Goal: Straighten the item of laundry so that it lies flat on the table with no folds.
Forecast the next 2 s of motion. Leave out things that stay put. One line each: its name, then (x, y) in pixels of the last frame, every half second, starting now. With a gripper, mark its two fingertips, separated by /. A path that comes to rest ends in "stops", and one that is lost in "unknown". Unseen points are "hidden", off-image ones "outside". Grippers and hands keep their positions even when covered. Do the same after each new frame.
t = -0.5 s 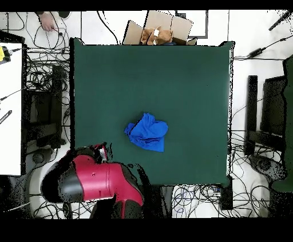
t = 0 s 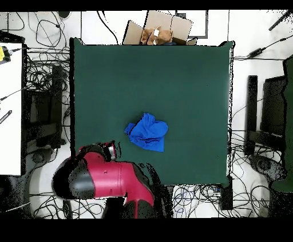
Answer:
thin black cable: (48, 32) (47, 30) (48, 27) (43, 24) (40, 22)
gripper: (102, 143)/(112, 141) (123, 136)/(133, 135) (129, 135)/(138, 134) (128, 133)/(137, 132) (130, 133)/(139, 132)

